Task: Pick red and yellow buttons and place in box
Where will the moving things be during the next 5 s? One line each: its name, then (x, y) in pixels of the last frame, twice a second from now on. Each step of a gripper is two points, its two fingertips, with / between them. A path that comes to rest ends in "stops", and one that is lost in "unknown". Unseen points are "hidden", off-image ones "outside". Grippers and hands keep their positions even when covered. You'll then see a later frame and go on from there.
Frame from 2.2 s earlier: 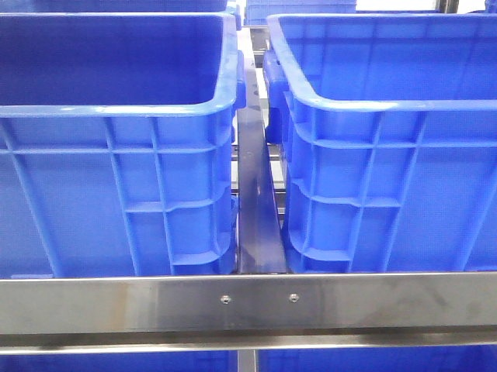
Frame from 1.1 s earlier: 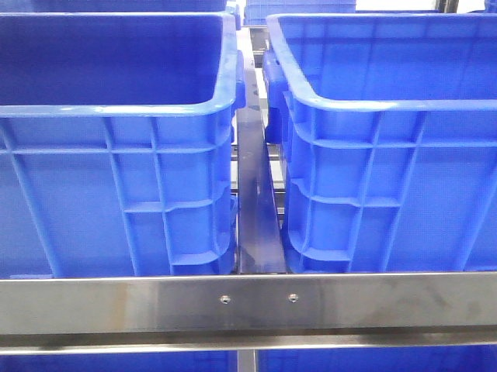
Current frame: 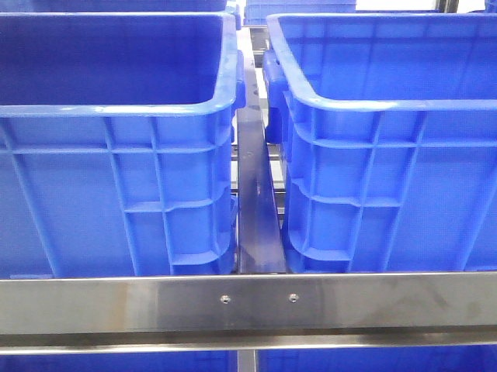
yellow push button: hidden hidden hidden hidden hidden hidden (99, 42) (195, 38) (247, 31) (258, 29) (258, 29)
left gripper: outside outside outside (16, 153)/(33, 141) (27, 124)/(37, 109) (42, 87)/(42, 69) (95, 64)/(87, 44) (188, 58)/(177, 39) (240, 49)/(227, 32) (253, 46)/(239, 29) (253, 46)/(239, 29)

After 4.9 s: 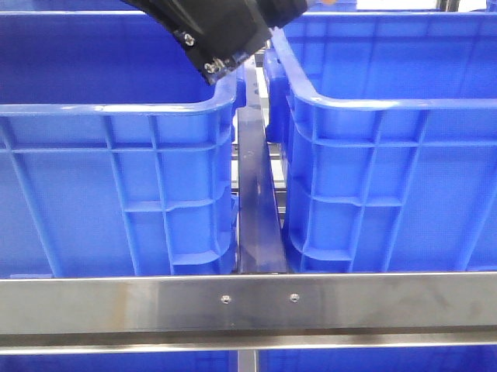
yellow push button: (258, 29) (258, 29) (250, 27) (257, 28) (329, 44) (400, 61) (439, 82) (431, 106) (432, 110) hidden hidden
left gripper: (253, 46)/(239, 29) (253, 46)/(239, 29) (251, 43)/(235, 26) (247, 37)/(229, 22) (238, 23)/(219, 17) (230, 9)/(209, 12) (225, 0)/(203, 9) stops
right gripper: outside (318, 0)/(314, 48) (297, 0)/(304, 35) (291, 4)/(308, 28) (347, 23)/(369, 43) (404, 43)/(431, 58) (431, 66)/(461, 77) (415, 91)/(450, 96) (402, 90)/(459, 97) (418, 76)/(467, 90) (445, 65)/(474, 72)

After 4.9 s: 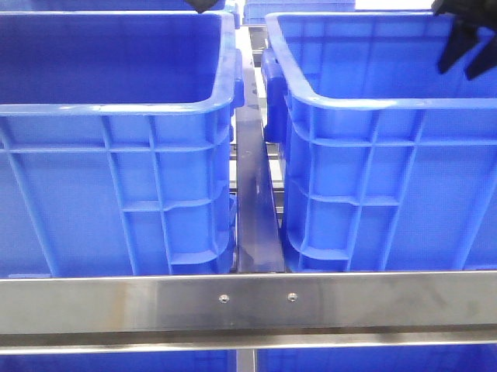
red push button: hidden hidden hidden hidden hidden hidden hidden hidden hidden (125, 44) (182, 34)
left gripper: (224, 0)/(202, 11) (224, 0)/(202, 11) (221, 0)/(198, 13) (170, 24)/(144, 29) (31, 18)/(61, 21) (27, 64)/(63, 60) (60, 123)/(87, 112) (75, 145)/(90, 132) (90, 103)/(89, 87) (127, 52)/(115, 36) (181, 40)/(169, 25)
right gripper: (441, 71)/(469, 77) (462, 42)/(492, 49) outside outside outside outside outside outside outside outside outside

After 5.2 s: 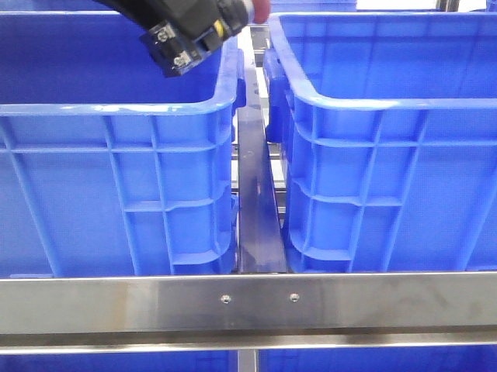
red push button: (204, 30) (203, 20) (203, 10) (202, 0) (331, 9) (460, 19) (428, 63) (402, 98) hidden hidden hidden
left gripper: (202, 36)/(190, 20) (202, 24)/(191, 13) (203, 12)/(191, 7) (203, 0)/(191, 0) outside outside outside outside outside outside outside
right gripper: outside outside outside outside outside (477, 0)/(495, 14) (435, 44)/(455, 59) (399, 78)/(423, 95) (411, 76)/(436, 95) (436, 47)/(448, 63) (452, 17)/(455, 33)

